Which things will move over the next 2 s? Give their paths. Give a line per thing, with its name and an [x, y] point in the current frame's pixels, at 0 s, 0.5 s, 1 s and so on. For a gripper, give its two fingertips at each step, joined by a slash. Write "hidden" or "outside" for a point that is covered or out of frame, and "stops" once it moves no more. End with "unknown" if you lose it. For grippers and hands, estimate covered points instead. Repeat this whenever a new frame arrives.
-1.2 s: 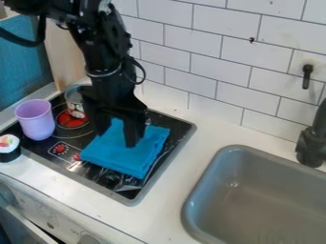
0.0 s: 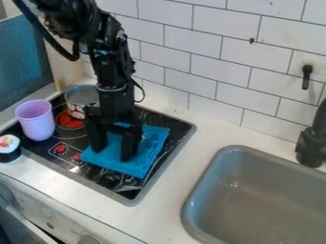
folded blue cloth: [127, 147] [132, 131] [136, 118] [132, 120] [128, 122]
black robot gripper: [98, 152]/[126, 161] [106, 134]/[132, 142] [112, 119]/[136, 128] [103, 117]/[128, 125] [95, 115]/[121, 123]

